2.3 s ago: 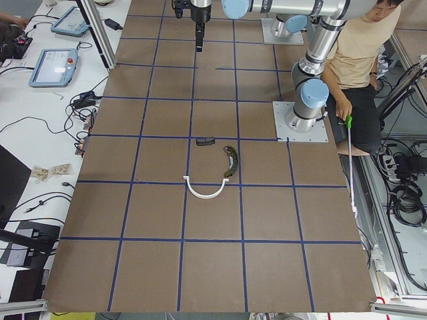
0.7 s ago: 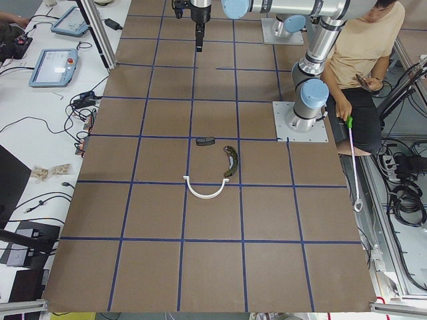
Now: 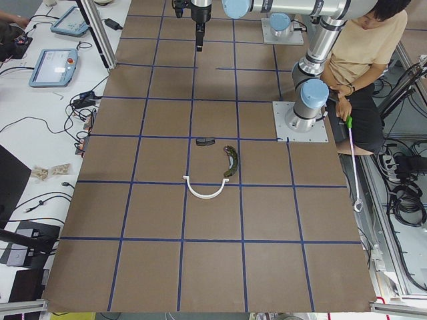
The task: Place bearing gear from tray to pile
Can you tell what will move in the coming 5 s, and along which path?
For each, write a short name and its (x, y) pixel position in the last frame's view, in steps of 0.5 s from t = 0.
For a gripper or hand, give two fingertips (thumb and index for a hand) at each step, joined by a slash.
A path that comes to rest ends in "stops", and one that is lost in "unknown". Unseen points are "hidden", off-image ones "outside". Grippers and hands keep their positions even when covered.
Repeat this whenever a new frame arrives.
robot's right gripper: outside outside outside outside outside outside outside outside outside outside (204, 26)/(205, 25)

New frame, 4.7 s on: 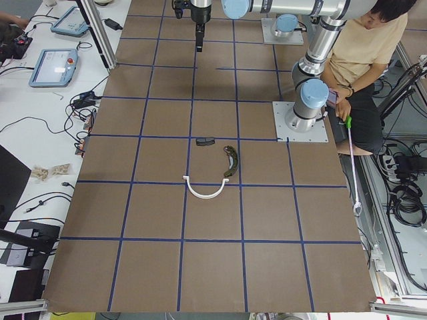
robot's left gripper: (199, 52)/(200, 39) (200, 52)/(201, 39) (201, 54)/(201, 41) (199, 55)/(200, 41) (197, 57)/(196, 44) (196, 55)/(197, 42) (202, 61)/(203, 50) (202, 68)/(203, 57) (204, 69)/(205, 59) (203, 68)/(203, 60) (200, 73)/(200, 64)
robot's right gripper: (209, 9)/(210, 8) (200, 37)/(202, 36) (197, 61)/(199, 61) (192, 61)/(202, 59) (190, 36)/(199, 31) (196, 7)/outside outside outside outside stops

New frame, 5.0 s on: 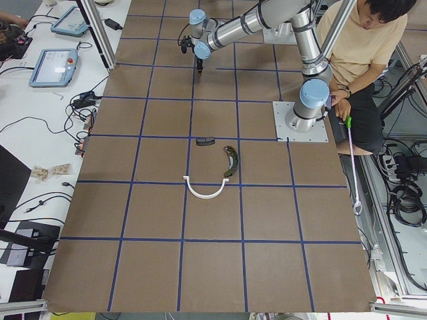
small black bearing gear: (201, 67) (201, 69) (198, 73) (195, 76) (192, 83) (194, 108) (195, 133) (197, 155) stops
hand on the right: (332, 95)/(332, 105) (332, 95)/(332, 105) (331, 95)/(332, 105) (331, 95)/(331, 105) (331, 95)/(331, 105) (331, 95)/(331, 105) (330, 95)/(331, 106) (332, 95)/(334, 106) (348, 91)/(351, 103) (363, 87)/(369, 100) (369, 79)/(373, 89)
robot's left gripper: (200, 72)/(200, 64) (202, 72)/(202, 65) (202, 71)/(202, 68) (198, 70)/(198, 67) (191, 87)/(192, 83) (193, 115)/(194, 112) (197, 143)/(198, 139) (199, 156)/(200, 152) (194, 154)/(196, 143) (182, 120)/(185, 106) (187, 83)/(187, 71)
robot's right gripper: outside outside outside outside (207, 24)/(209, 23) (197, 56)/(200, 55) (197, 65)/(200, 64) (189, 58)/(200, 55) (183, 12)/(191, 6) outside outside

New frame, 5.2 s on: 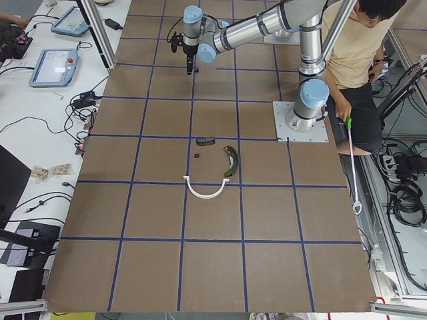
small black bearing gear: (196, 69) (196, 69) (196, 69) (196, 69) (193, 74) (185, 85) (187, 112) (194, 135) (201, 157) (203, 163) (203, 163)
hand on the right: (370, 75)/(370, 82) (371, 80)/(373, 88) (372, 85)/(376, 94) (372, 88)/(377, 97) (367, 93)/(370, 101) (357, 104)/(355, 112) (351, 110)/(349, 117) (366, 71)/(364, 72) (383, 28)/(381, 25) (389, 15)/(388, 9) (392, 11)/(393, 4)
robot's left gripper: (190, 73)/(190, 61) (197, 72)/(196, 61) (198, 75)/(197, 65) (197, 74)/(197, 69) (194, 72)/(194, 69) (185, 86)/(185, 83) (188, 114)/(188, 111) (200, 148)/(201, 144) (204, 163)/(205, 159) (201, 166)/(203, 158) (187, 150)/(192, 140)

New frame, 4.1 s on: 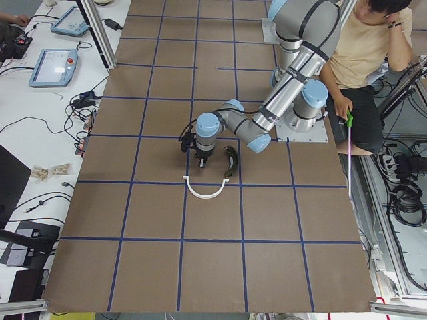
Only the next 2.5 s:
hand on the right: (387, 17)/(385, 12) (390, 14)/(390, 8) (393, 11)/(394, 3) (390, 21)/(392, 15) (368, 73)/(370, 76) (354, 109)/(354, 118)
robot's left gripper: (204, 164)/(205, 160) (199, 166)/(202, 156) (182, 139)/(187, 129) (178, 84)/(182, 74) (197, 50)/(199, 41) (203, 43)/(204, 33)

